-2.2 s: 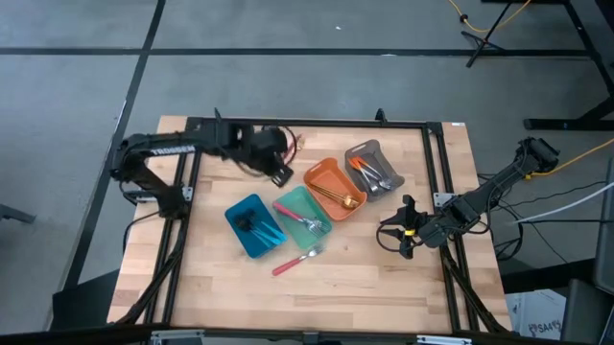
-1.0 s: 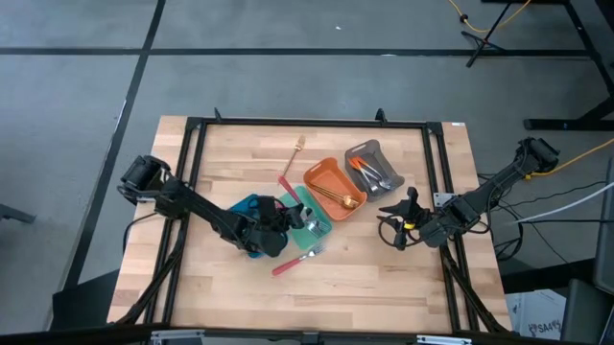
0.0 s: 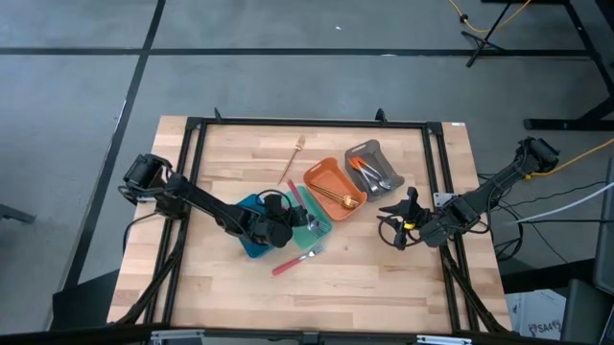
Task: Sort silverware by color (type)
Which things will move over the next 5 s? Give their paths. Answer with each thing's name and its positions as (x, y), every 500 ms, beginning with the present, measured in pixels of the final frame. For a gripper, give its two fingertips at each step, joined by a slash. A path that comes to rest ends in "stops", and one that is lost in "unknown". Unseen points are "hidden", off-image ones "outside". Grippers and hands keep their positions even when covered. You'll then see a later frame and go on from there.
pink-handled fork: (300, 203) (301, 204) (301, 205) (303, 209) (305, 212) stops
robot's left gripper: (307, 211)/(307, 211) (307, 213)/(307, 213) (306, 213)/(309, 213) (306, 216)/(309, 216) (307, 217)/(310, 217) (316, 215)/(318, 216) (332, 217)/(334, 219) (328, 224)/(329, 228) (310, 248)/(311, 252) (299, 251)/(303, 259) (299, 256)/(302, 264)

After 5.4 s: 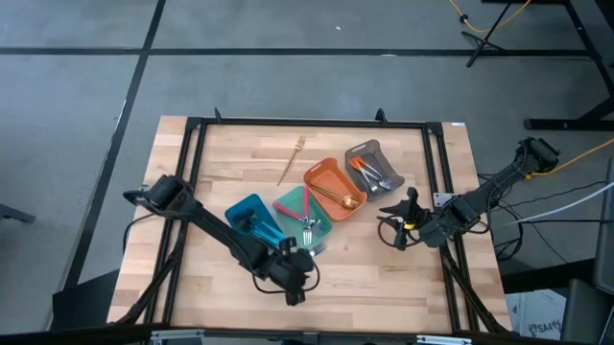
robot's left gripper: (308, 269)/(310, 276) (300, 258)/(302, 265) (300, 256)/(303, 262) (300, 256)/(303, 263) (300, 260)/(302, 264) (303, 263)/(304, 266) (322, 263)/(322, 266) (319, 231)/(318, 234) (296, 208)/(295, 211) (299, 215)/(297, 218) (301, 213)/(299, 216)

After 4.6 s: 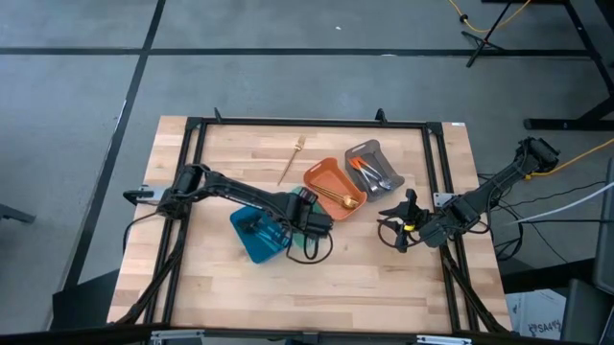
robot's left gripper: (299, 215)/(297, 218) (302, 213)/(300, 216) (305, 212)/(302, 217) (310, 211)/(307, 215) (318, 180)/(317, 185) (305, 136)/(306, 141) (293, 131)/(296, 135) (289, 148)/(293, 151) (288, 157)/(292, 159) (292, 154)/(295, 156) (289, 160)/(292, 162)

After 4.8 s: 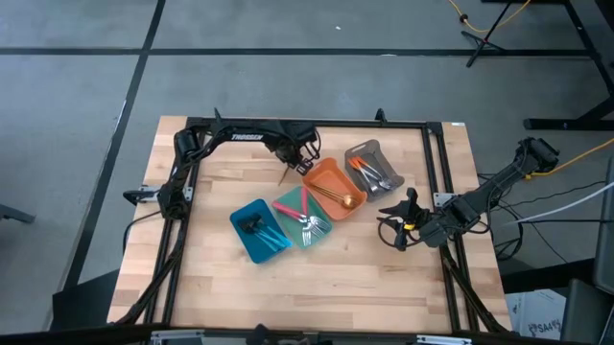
gold fork: (292, 160) (290, 160) (291, 161) (291, 162) (290, 161) (289, 160) (287, 159) (287, 159) (287, 156) (288, 153) (300, 136)
robot's left gripper: (291, 160)/(294, 163) (289, 160)/(292, 163) (291, 159)/(295, 162) (291, 158)/(294, 161) (290, 159)/(293, 161) (287, 158)/(291, 160) (287, 157)/(290, 159) (284, 159)/(288, 161) (285, 160)/(286, 161) (286, 156)/(287, 156) (298, 137)/(299, 138)
robot's right gripper: (377, 218)/(379, 212) (377, 218)/(379, 212) (377, 218)/(379, 212) (377, 218)/(379, 212) (377, 218)/(379, 212) (377, 218)/(379, 212) (377, 218)/(379, 212) (377, 218)/(379, 212) (378, 218)/(379, 211) (387, 204)/(387, 197) (389, 195)/(389, 188)

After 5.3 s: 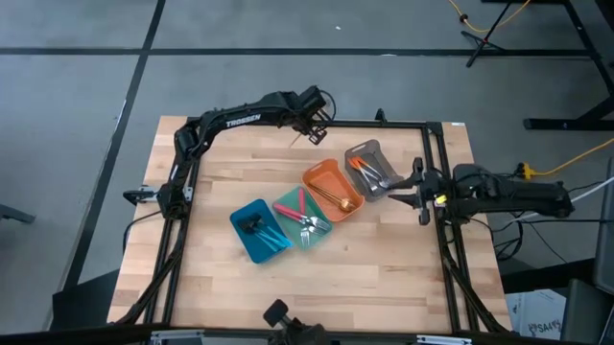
gold fork: (309, 125) (318, 127) (321, 135) (321, 151) (323, 163) (324, 175) (325, 187) (326, 189) stops
robot's left gripper: (309, 126)/(309, 127) (318, 127)/(318, 128) (326, 132)/(326, 133) (332, 144)/(332, 145) (337, 169)/(336, 170) (324, 184)/(324, 185) (320, 186)/(320, 187) (324, 185)/(322, 189) (327, 186)/(325, 188) (314, 171)/(314, 171) (261, 167)/(261, 167)

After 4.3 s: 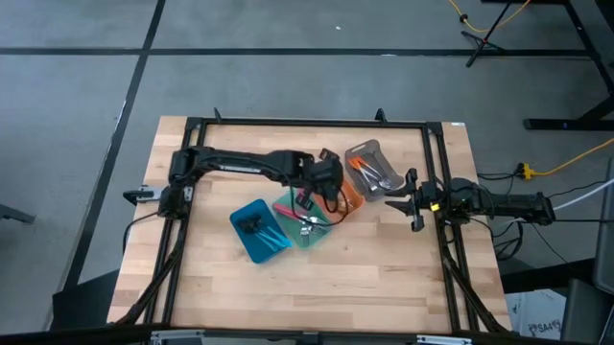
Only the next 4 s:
robot's left gripper: (328, 181)/(328, 182) (281, 163)/(281, 163) (253, 182)/(253, 182) (252, 190)/(252, 190) (246, 192)/(246, 192) stops

